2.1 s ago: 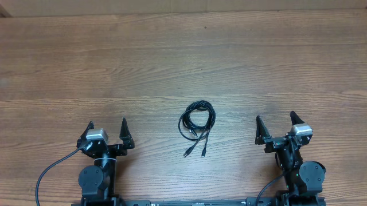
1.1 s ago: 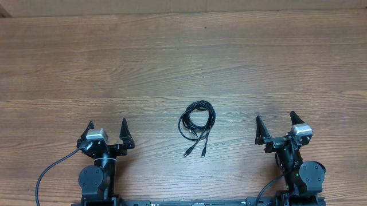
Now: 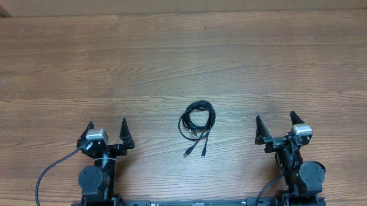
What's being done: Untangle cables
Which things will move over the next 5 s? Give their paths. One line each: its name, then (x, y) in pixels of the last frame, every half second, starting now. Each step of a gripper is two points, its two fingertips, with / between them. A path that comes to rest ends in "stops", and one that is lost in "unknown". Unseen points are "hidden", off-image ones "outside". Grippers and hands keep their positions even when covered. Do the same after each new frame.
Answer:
robot's left gripper: (94, 123)/(124, 119) (94, 123)/(124, 119) (98, 121)/(128, 120) (104, 118)/(135, 122) (108, 105)/(139, 108) (133, 96)/(160, 101) (154, 94)/(177, 97) (171, 92)/(197, 99) (177, 99)/(201, 106) (189, 111)/(200, 115) (185, 109)/(185, 109)

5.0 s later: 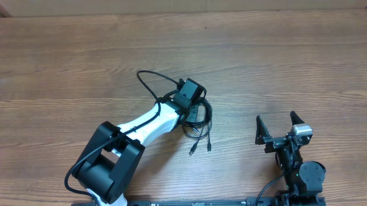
black cable bundle: (197, 118) (180, 119) (178, 119) (178, 119) (178, 119) (179, 119) (186, 113) (192, 96) (184, 77) (174, 80) (173, 92)
robot's left gripper: (183, 110)/(183, 110) (160, 115)/(165, 113) (162, 90)/(186, 100) (168, 84)/(182, 100) (173, 87)/(181, 102) (178, 90)/(179, 105) (182, 103)/(182, 103) (181, 89)/(181, 89) (164, 79)/(165, 79) (161, 86)/(161, 86) (151, 109)/(166, 101)

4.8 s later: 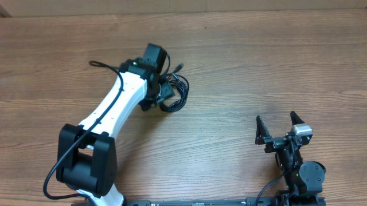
black cable bundle: (173, 92) (173, 92) (173, 92) (171, 92) (170, 92) (170, 91) (180, 94) (204, 99) (220, 102) (230, 102) (240, 101)
robot's left gripper: (152, 105)/(168, 96) (154, 100)/(163, 94) (154, 103)/(162, 99) (158, 103)/(160, 102) (159, 103)/(159, 103) (156, 97)/(156, 97) (169, 90)/(169, 90) (193, 94)/(193, 94) (205, 95)/(206, 96) (223, 99)/(223, 99) (235, 93)/(235, 93)
robot's right gripper: (260, 116)/(290, 112) (260, 116)/(290, 112) (260, 116)/(290, 112) (260, 116)/(290, 112) (260, 116)/(290, 112) (260, 116)/(290, 112) (246, 125)/(265, 116) (243, 131)/(245, 127) (243, 123)/(242, 126) (240, 120)/(240, 122) (244, 115)/(242, 118)

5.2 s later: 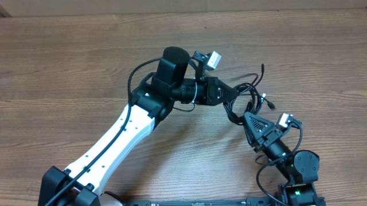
black cable bundle: (244, 101) (245, 104) (245, 106) (242, 109) (236, 117) (236, 111) stops
robot's left gripper: (236, 94)/(236, 94) (229, 95)/(229, 95) (231, 103)/(232, 103) (231, 108)/(231, 108) (207, 87)/(207, 86) (208, 84)/(209, 83) (199, 102)/(209, 92) (206, 129)/(223, 111) (207, 134)/(222, 109) (214, 135)/(225, 110) (201, 117)/(209, 88)
robot's right gripper: (246, 114)/(243, 117) (249, 111)/(249, 111) (247, 116)/(247, 116) (243, 117)/(243, 117) (243, 126)/(243, 126) (244, 117)/(244, 118) stops

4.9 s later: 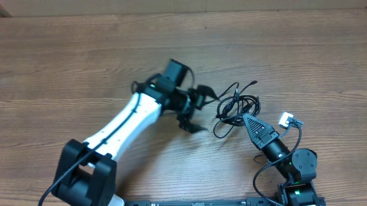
black cable bundle: (238, 109) (243, 106) (250, 102) (246, 103) (244, 104) (243, 104) (235, 95) (220, 84) (203, 73) (193, 79) (190, 83)
robot's left gripper: (206, 126)/(216, 98) (209, 124)/(220, 95) (221, 136)/(229, 106) (222, 125)/(226, 100) (222, 119)/(224, 104) (222, 111)/(222, 110) (221, 80)/(221, 80) (203, 60)/(203, 60) (187, 57)/(187, 57) (174, 61)/(174, 61) (178, 68)/(178, 68)
robot's right gripper: (245, 115)/(245, 115) (255, 110)/(255, 110) (257, 109)/(257, 109) (251, 111)/(251, 111) (249, 112)/(250, 112) (248, 113)/(248, 113) (243, 129)/(243, 129) (249, 128)/(249, 128) (268, 117)/(268, 118) (248, 100)/(260, 106) (227, 102)/(232, 117)

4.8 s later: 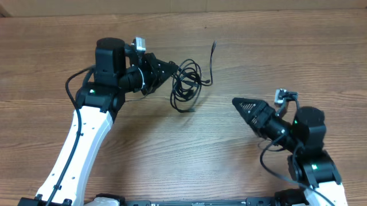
black cable bundle: (188, 83) (194, 83) (201, 85) (205, 90) (202, 90) (190, 105) (179, 113) (175, 111) (175, 111) (176, 100) (174, 95)
robot's left gripper: (175, 68)/(176, 68) (183, 67)/(183, 66) (190, 69)/(190, 69) (195, 64)/(195, 64) (168, 53)/(168, 53) (154, 77)/(154, 76) (151, 98)/(163, 89) (143, 121)/(163, 107) (159, 114)/(161, 113) (164, 96)/(164, 96) (172, 81)/(172, 81)
robot's right gripper: (234, 101)/(242, 111) (204, 101)/(210, 115) (207, 95)/(213, 109) (214, 105)/(222, 119) (216, 111)/(226, 122) (219, 122)/(230, 132) (212, 121)/(227, 132) (211, 121)/(228, 132) (212, 121)/(228, 132) (207, 124)/(225, 133) (196, 121)/(213, 124)

